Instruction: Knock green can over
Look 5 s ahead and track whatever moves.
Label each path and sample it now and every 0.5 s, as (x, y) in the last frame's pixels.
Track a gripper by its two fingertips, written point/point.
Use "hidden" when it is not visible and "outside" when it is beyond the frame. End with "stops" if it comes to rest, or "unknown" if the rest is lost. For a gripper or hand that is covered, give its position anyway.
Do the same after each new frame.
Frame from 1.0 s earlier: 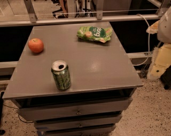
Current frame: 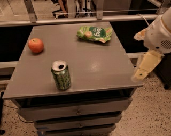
green can: (61, 75) (61, 75) (61, 75) (61, 75) (61, 75) (61, 75) (61, 75) (61, 73) (64, 70) (67, 63) (65, 59)
robot gripper: (134, 79)/(135, 37) (113, 84)/(116, 45) (92, 89)/(97, 53) (77, 93)/(84, 58) (72, 92)/(78, 57) (63, 91)/(71, 56) (54, 92)/(63, 57) (54, 87)/(64, 52) (62, 76)/(74, 43) (70, 67)/(83, 37) (72, 62)/(86, 34)

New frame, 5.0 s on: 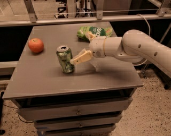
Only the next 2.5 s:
green can: (65, 59) (62, 56) (56, 49) (58, 46) (61, 43) (63, 41)
robot gripper: (72, 62)/(86, 34) (69, 58)/(84, 32) (62, 56)/(79, 33) (66, 57)/(81, 33) (70, 59)/(83, 34) (72, 59)/(85, 34)

